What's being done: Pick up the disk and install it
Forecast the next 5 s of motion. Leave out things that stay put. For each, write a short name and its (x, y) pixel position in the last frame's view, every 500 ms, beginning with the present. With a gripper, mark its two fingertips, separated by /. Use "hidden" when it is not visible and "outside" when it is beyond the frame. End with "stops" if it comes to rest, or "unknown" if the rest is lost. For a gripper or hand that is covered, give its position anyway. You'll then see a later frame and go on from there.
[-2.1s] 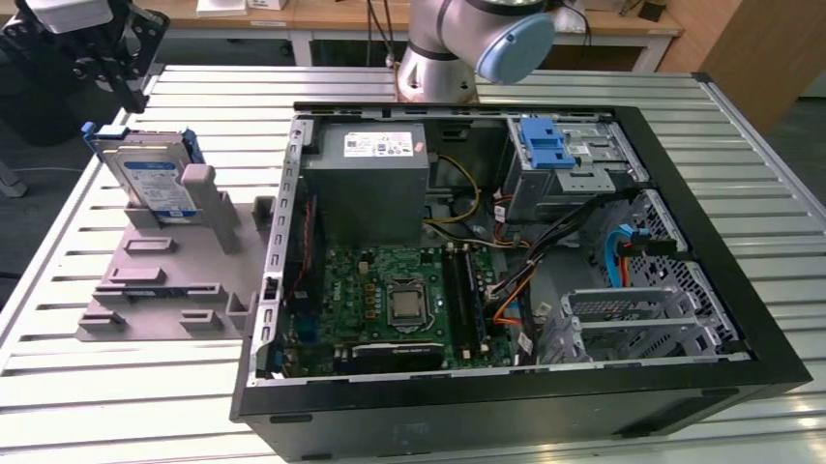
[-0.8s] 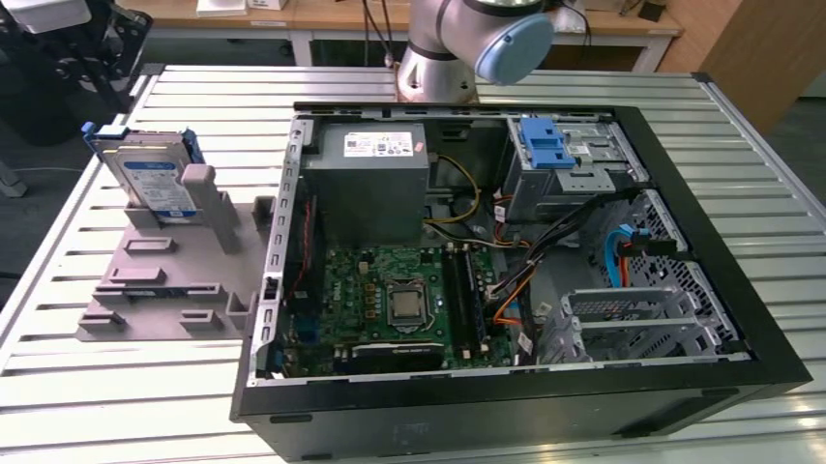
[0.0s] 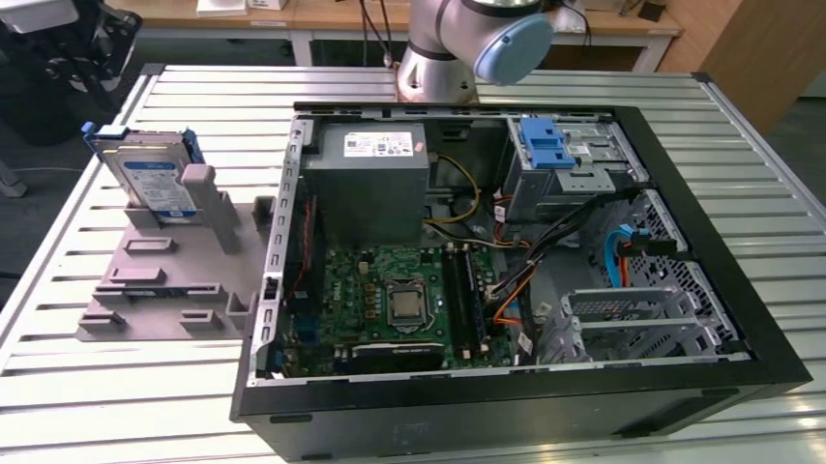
gripper: (118, 109)/(118, 109) (114, 108)/(114, 108) (106, 108)/(106, 108) (99, 108)/(99, 108) stops

